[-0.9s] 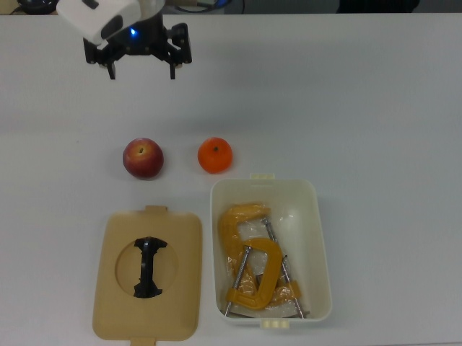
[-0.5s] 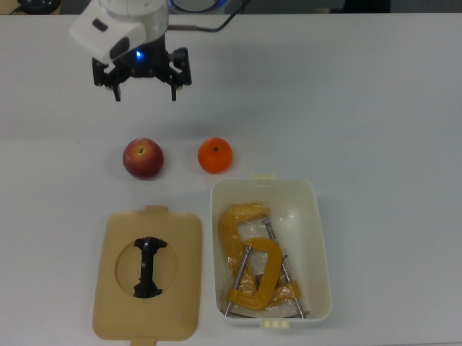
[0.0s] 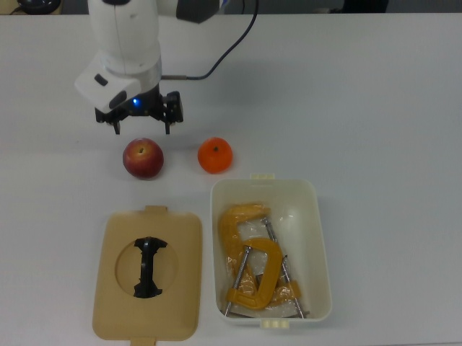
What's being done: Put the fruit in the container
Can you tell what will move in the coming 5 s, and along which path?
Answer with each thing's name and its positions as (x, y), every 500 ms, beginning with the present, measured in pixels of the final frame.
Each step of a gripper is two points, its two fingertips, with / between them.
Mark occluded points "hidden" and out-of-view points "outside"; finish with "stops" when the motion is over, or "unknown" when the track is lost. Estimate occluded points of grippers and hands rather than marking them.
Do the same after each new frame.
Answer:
red apple: (143, 159) (142, 159) (140, 160) (142, 163) (193, 179) (231, 211) (237, 223) stops
gripper: (121, 130)/(167, 130) (121, 151)/(164, 150) (122, 153)/(157, 152) (120, 154)/(158, 154) (161, 165)/(203, 165) (217, 185)/(264, 185) (199, 150)/(247, 150) (190, 134)/(233, 130) (192, 144)/(232, 138) (198, 153)/(237, 147) (197, 153)/(229, 149)

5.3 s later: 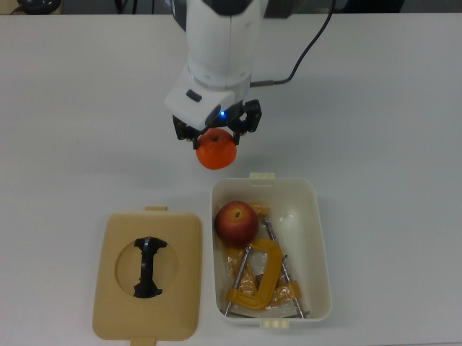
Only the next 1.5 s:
orange: (216, 149) (232, 187) (233, 214) (233, 216)
gripper: (197, 146)/(233, 142) (210, 180)/(251, 177) (198, 165)/(251, 164) (147, 94)/(199, 92)

